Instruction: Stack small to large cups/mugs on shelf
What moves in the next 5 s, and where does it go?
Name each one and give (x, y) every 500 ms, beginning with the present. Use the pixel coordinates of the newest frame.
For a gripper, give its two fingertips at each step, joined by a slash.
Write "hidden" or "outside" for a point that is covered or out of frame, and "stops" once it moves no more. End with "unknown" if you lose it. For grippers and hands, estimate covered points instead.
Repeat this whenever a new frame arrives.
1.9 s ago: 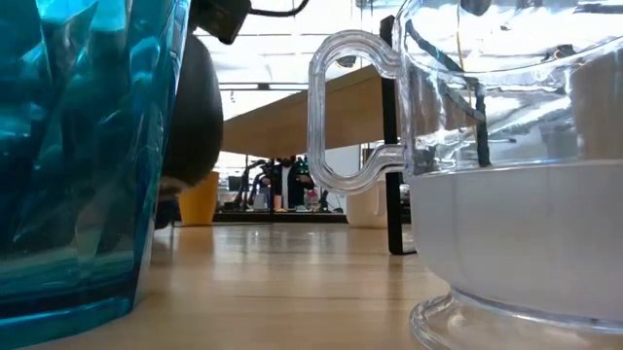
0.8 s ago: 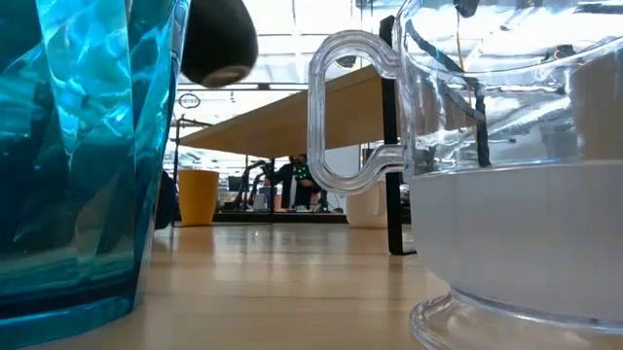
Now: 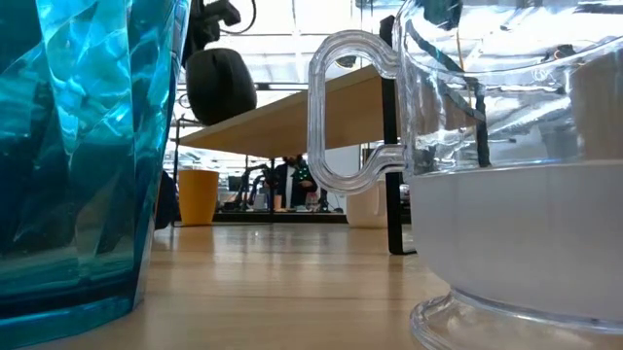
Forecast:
robot's left gripper: (194, 79)/(195, 79) (193, 86)/(194, 86) (199, 81)/(200, 80) (198, 81)/(199, 80) (196, 81)/(199, 80) (191, 80)/(195, 80) (197, 84)/(200, 83) (194, 87)/(209, 83) (192, 81)/(212, 73) (190, 44)/(209, 30) outside
robot's right gripper: outside/(390, 3) outside/(371, 13) outside/(363, 20) outside/(363, 20) outside/(364, 22) outside/(364, 22) outside/(366, 19) outside/(366, 16) outside/(366, 16) outside/(373, 44) outside/(367, 33)

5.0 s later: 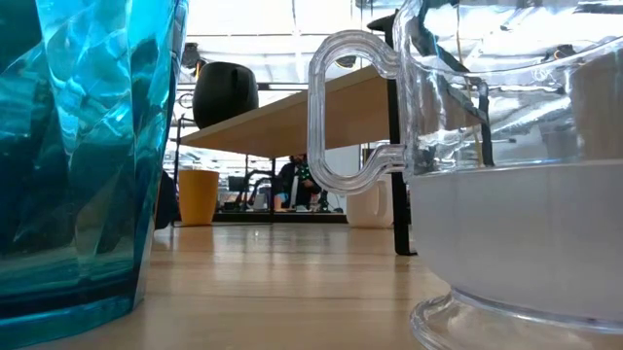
blue faceted tumbler: (76, 154) (76, 154) (76, 154) (76, 154) (76, 154) (76, 154) (112, 113) (172, 46) (338, 2) hidden hidden
robot's right gripper: outside/(367, 33) outside/(368, 34) outside/(368, 34) outside/(369, 34) outside/(370, 32) outside/(370, 32) outside/(370, 32) outside/(378, 18) outside outside outside

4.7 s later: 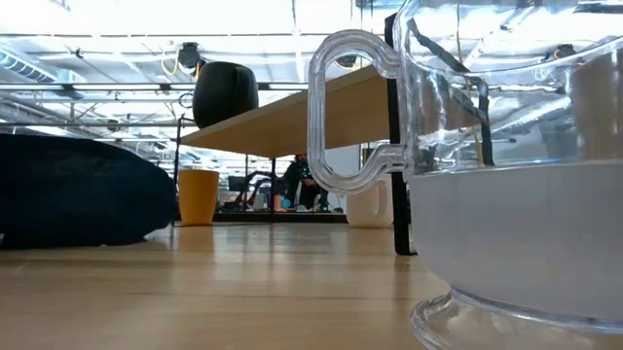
blue faceted tumbler: hidden hidden hidden hidden hidden hidden hidden hidden hidden (330, 8) (317, 19)
robot's right gripper: outside outside outside outside outside outside outside outside outside outside/(326, 14) (315, 25)/(319, 51)

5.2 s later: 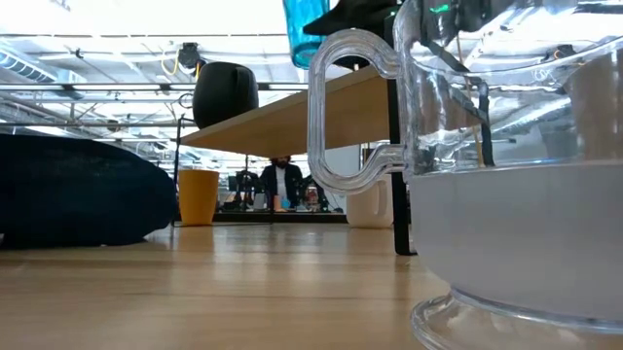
blue faceted tumbler: (308, 26) (296, 42) (284, 58) (285, 78) (281, 80) (279, 82) (281, 82) (281, 81) (285, 80) stops
robot's right gripper: (304, 38)/(311, 61) (290, 76)/(302, 90) (285, 94)/(298, 106) (285, 114)/(299, 125) (277, 120)/(291, 133) (277, 124)/(291, 136) (276, 124)/(290, 136) (276, 123)/(290, 135) (272, 119)/(286, 132) (272, 120)/(288, 136) (272, 121)/(289, 137)

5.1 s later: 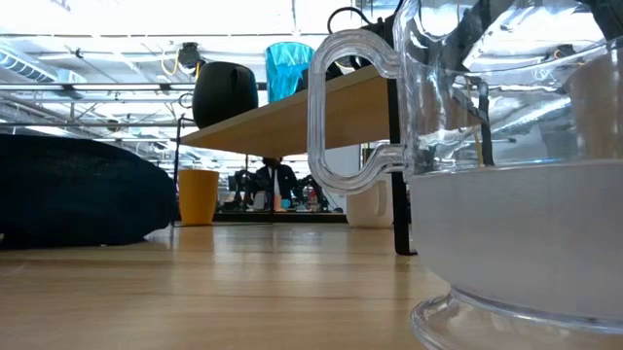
robot's right gripper: (272, 120)/(289, 137) (276, 130)/(293, 145) (281, 132)/(297, 146) (287, 126)/(303, 140) (304, 111)/(318, 127) (296, 74)/(311, 108) (292, 60)/(307, 98) (295, 76)/(304, 97) (302, 91)/(302, 91) (303, 89)/(303, 89) (298, 96)/(298, 96)

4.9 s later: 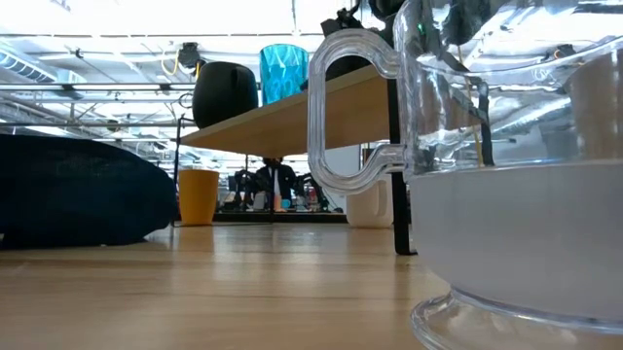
robot's right gripper: (301, 94)/(301, 94) (297, 103)/(297, 103) (298, 100)/(298, 100) (310, 99)/(310, 99) (380, 17)/(380, 17) outside outside outside outside outside outside/(591, 35)

